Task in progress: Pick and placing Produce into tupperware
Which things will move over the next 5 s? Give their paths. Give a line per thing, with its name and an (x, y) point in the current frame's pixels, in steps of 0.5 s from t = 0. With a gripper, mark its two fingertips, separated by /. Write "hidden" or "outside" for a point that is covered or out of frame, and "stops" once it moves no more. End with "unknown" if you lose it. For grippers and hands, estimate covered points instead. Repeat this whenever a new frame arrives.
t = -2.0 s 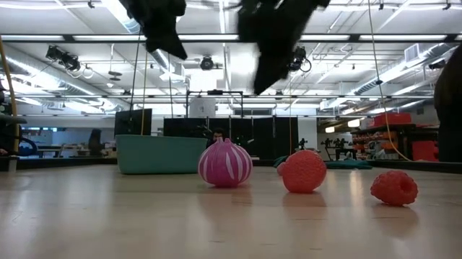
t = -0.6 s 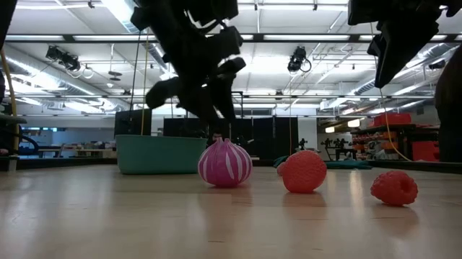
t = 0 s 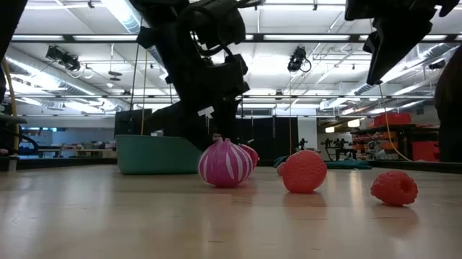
purple striped onion: (225, 164) (225, 164) (225, 164) (225, 164) (225, 164) (225, 164) (225, 164) (225, 164) (225, 164) (225, 164) (216, 164)
red strawberry with green stem: (237, 159) (256, 161) (289, 162) (302, 162) (301, 162) (299, 162) (297, 162) (297, 162) (292, 163) (289, 164) (287, 163)
robot's left gripper: (236, 147)/(217, 160) (253, 144)/(236, 158) (272, 152)/(260, 168) (283, 143)/(273, 160) (293, 133)/(286, 149) (291, 134)/(290, 145) (292, 133)/(296, 138) (297, 132)/(301, 133) (299, 146)/(306, 149) (297, 155)/(305, 158) (292, 167)/(300, 170)
robot's right gripper: (373, 80)/(369, 84) (369, 79)/(366, 83) (360, 79)/(357, 83) (361, 143)/(361, 145) (339, 161)/(340, 164) (321, 170)/(322, 171) (322, 170)/(323, 171) (322, 170)/(323, 170) (319, 168)/(319, 169) (315, 165)/(316, 166) (314, 164)/(315, 165)

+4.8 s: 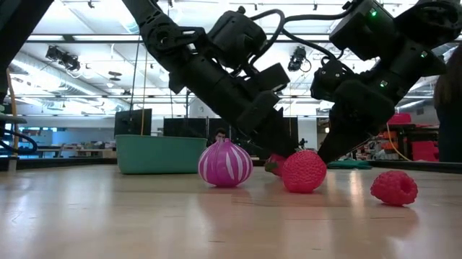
purple striped onion: (225, 164) (202, 163) (205, 164) stops
red strawberry with green stem: (289, 164) (284, 163) (258, 128) (232, 94) (176, 118) (156, 146) hidden hidden hidden hidden hidden
small red berry: hidden (236, 168) (236, 168) (236, 168) (236, 168) (236, 168) (236, 168) (236, 168) (236, 168) (236, 166) (228, 150)
robot's left gripper: (294, 159)/(303, 161) (292, 174)/(301, 178) (293, 162)/(302, 164) (239, 109)/(243, 104) (171, 135)/(174, 135) (166, 155)/(170, 157) (207, 108)/(212, 101) (236, 131)/(242, 127) (237, 166)/(245, 167) (237, 167)/(243, 168) (244, 148)/(245, 148)
robot's right gripper: (315, 165)/(315, 166) (313, 163)/(314, 165) (315, 165)/(316, 166) (325, 173)/(325, 173) stops

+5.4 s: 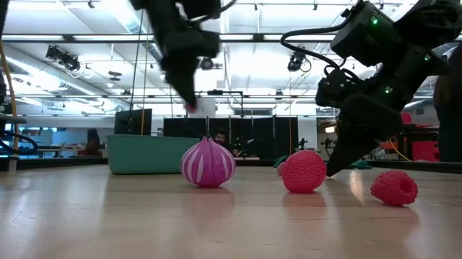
small red berry: (285, 169) (285, 169) (285, 169) (285, 169) (284, 169) hidden hidden (229, 110) (179, 70) hidden hidden
robot's left gripper: (195, 109)/(196, 108) (182, 145)/(183, 145) (194, 134)/(197, 132) (227, 79)/(231, 74) (236, 58)/(240, 52) (238, 53)/(241, 48) (218, 19)/(219, 14) outside outside outside (179, 2)/(179, 0)
robot's right gripper: (327, 174)/(327, 174) (328, 175)/(328, 175) (326, 174)/(327, 174) (293, 152)/(295, 153) (287, 167)/(290, 167) (276, 181)/(282, 179) (279, 176)/(281, 175) (209, 90)/(212, 92) (148, 117)/(152, 117) (158, 131)/(165, 132) (228, 102)/(231, 104)

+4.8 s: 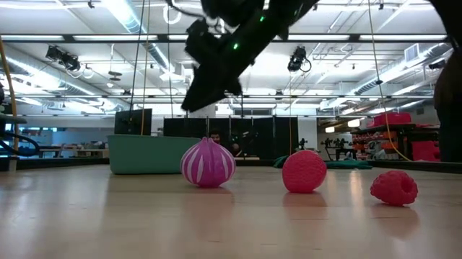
purple striped onion: (208, 164) (208, 164) (208, 164) (210, 164) (213, 164) (216, 163) (234, 163) (246, 163) (247, 163) stops
robot's left gripper: outside (188, 32)/(187, 30) (184, 78)/(178, 74) (188, 137)/(162, 141) (202, 136)/(180, 149) (216, 146)/(194, 163) (234, 152)/(214, 172) (247, 153)/(237, 167) (246, 154)/(243, 164) (245, 155)/(246, 162) (236, 135)/(235, 138)
robot's right gripper: (184, 108)/(190, 110) (308, 109)/(307, 111) (377, 128)/(374, 129) (356, 101)/(351, 103) (348, 89)/(341, 93) (336, 89)/(331, 93) stops

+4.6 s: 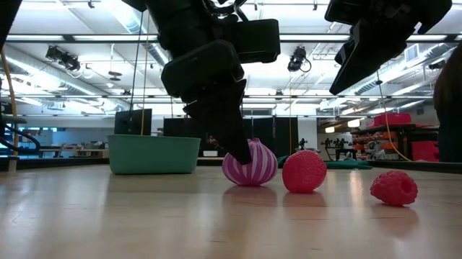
purple striped onion: (250, 163) (250, 162) (251, 162) (254, 162) (261, 163) (264, 164) (262, 164) (241, 145) (187, 98) (176, 113) (176, 134)
bumpy red lychee: (304, 171) (304, 171) (304, 171) (306, 171) (311, 172) (318, 172) stops
robot's left gripper: (245, 155)/(246, 161) (224, 124)/(223, 127) (227, 92)/(232, 85) (237, 148)/(242, 149) (251, 143)/(262, 140) (264, 140)/(284, 130) (256, 180)/(278, 181) (256, 176)/(275, 176) (184, 109)/(189, 112) (176, 114)/(182, 121) (171, 139)/(172, 149)
robot's right gripper: (338, 87)/(333, 92) (338, 87)/(333, 92) (338, 87)/(332, 92) (337, 86)/(332, 92) (348, 84)/(340, 91) (352, 83)/(342, 91) (354, 84)/(342, 93) stops

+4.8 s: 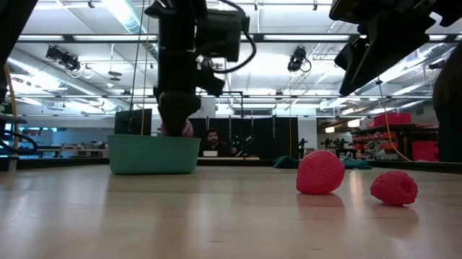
purple striped onion: (176, 131) (177, 138) (177, 146) stops
bumpy red lychee: (320, 173) (320, 173) (320, 173) (320, 173) (320, 173) (320, 173) (320, 173) (320, 173) (317, 171) (291, 145) (182, 109)
robot's left gripper: (172, 134)/(175, 144) (166, 124)/(168, 133) (251, 81)/(262, 69) (291, 97)/(314, 76) (286, 117)/(308, 93) (313, 133)/(339, 112) (317, 162)/(345, 144) (321, 162)/(349, 143) (332, 155)/(337, 152) (330, 122)/(330, 122) (198, 90)/(198, 90)
robot's right gripper: (355, 85)/(343, 93) (355, 85)/(343, 93) (355, 85)/(344, 94) (354, 85)/(345, 95) (347, 85)/(340, 94) (347, 85)/(340, 94) (343, 86)/(337, 94) (343, 85)/(336, 93) (343, 85)/(336, 93) stops

